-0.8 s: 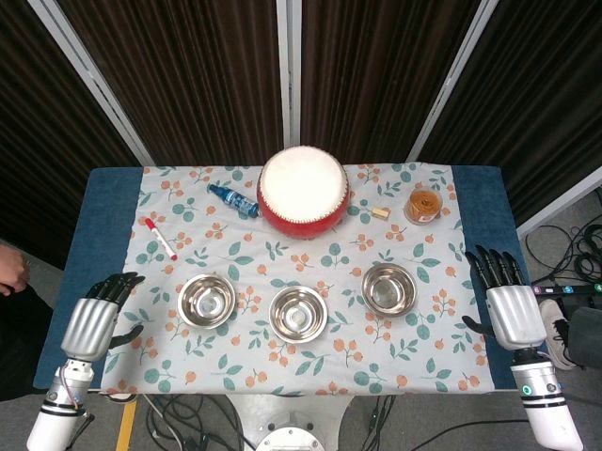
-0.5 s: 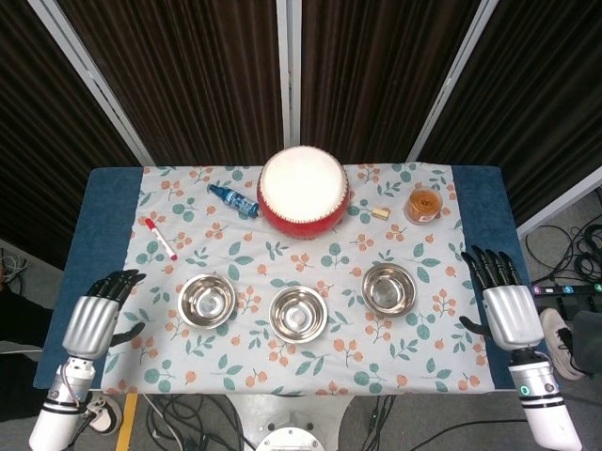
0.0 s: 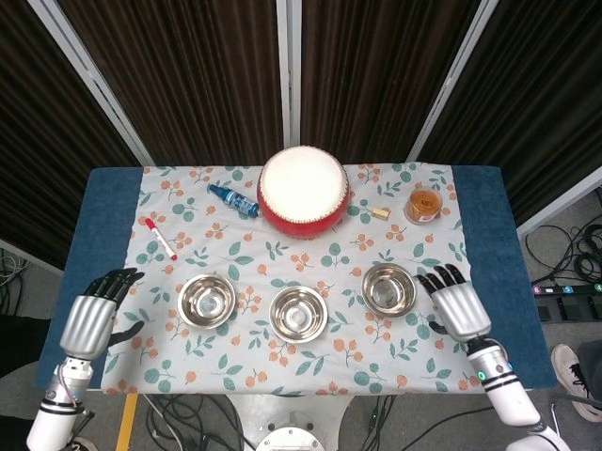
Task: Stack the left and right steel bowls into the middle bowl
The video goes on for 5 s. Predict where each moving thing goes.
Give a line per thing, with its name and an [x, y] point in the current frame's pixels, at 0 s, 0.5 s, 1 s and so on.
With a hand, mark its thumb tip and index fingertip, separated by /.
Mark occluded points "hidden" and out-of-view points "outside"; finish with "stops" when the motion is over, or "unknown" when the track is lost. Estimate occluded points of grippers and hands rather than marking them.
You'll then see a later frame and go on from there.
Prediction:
steel bowl: [388, 289] [388, 289] [390, 288] [374, 289] [327, 296] [303, 307] [296, 308] stops
steel bowl: [206, 301] [206, 301] [206, 301] [206, 301] [206, 301] [206, 301] [206, 301] [206, 301] [206, 301] [209, 300] [223, 299]
left robot hand: [143, 322]/[144, 273] [138, 322]/[137, 273] [138, 322]/[138, 273] [134, 320]/[133, 270] [123, 316]/[116, 265] [119, 317]/[111, 265] [145, 329]/[149, 280] [186, 345]/[204, 304] [202, 340]/[220, 311] [210, 330]/[223, 307] [217, 324]/[231, 299]
right robot hand: [430, 323]/[417, 275] [396, 325]/[380, 289] [394, 321]/[377, 289] [376, 320]/[358, 289] [334, 328]/[311, 295] [326, 331]/[296, 294] [357, 310]/[325, 258] [391, 289]/[369, 225] [404, 288]/[388, 222] [409, 287]/[394, 221] [416, 283]/[404, 216]

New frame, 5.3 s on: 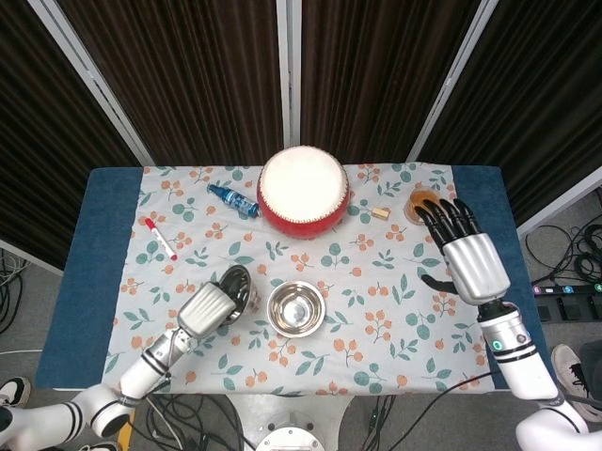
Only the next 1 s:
steel bowl: [237, 295] [295, 306] [296, 307]
left robot hand: [231, 320]/[245, 295] [291, 332]/[309, 306] [263, 303]/[285, 282]
right robot hand: [421, 276]/[415, 207] [452, 265]/[467, 190] [454, 263]/[468, 186]

